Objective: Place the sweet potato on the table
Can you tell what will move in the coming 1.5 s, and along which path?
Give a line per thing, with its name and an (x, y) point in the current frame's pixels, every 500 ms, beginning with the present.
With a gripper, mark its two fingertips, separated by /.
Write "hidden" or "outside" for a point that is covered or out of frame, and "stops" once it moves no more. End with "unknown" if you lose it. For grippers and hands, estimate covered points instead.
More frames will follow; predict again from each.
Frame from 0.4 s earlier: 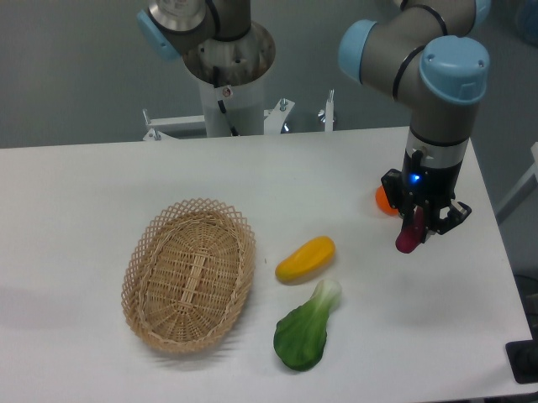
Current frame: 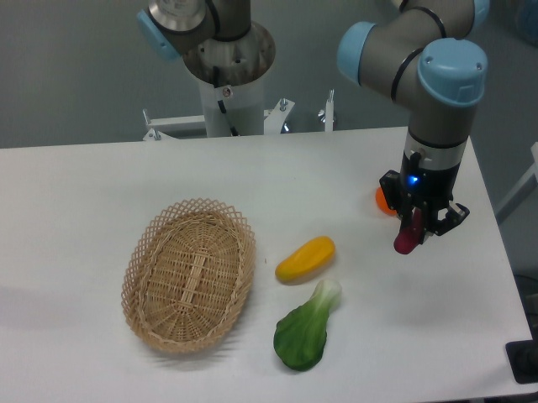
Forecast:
purple sweet potato: (410, 233) (404, 243) (392, 273) (378, 277)
gripper: (417, 237)/(410, 233) (409, 245)/(403, 241) (402, 275)/(396, 272) (380, 278)/(369, 271)

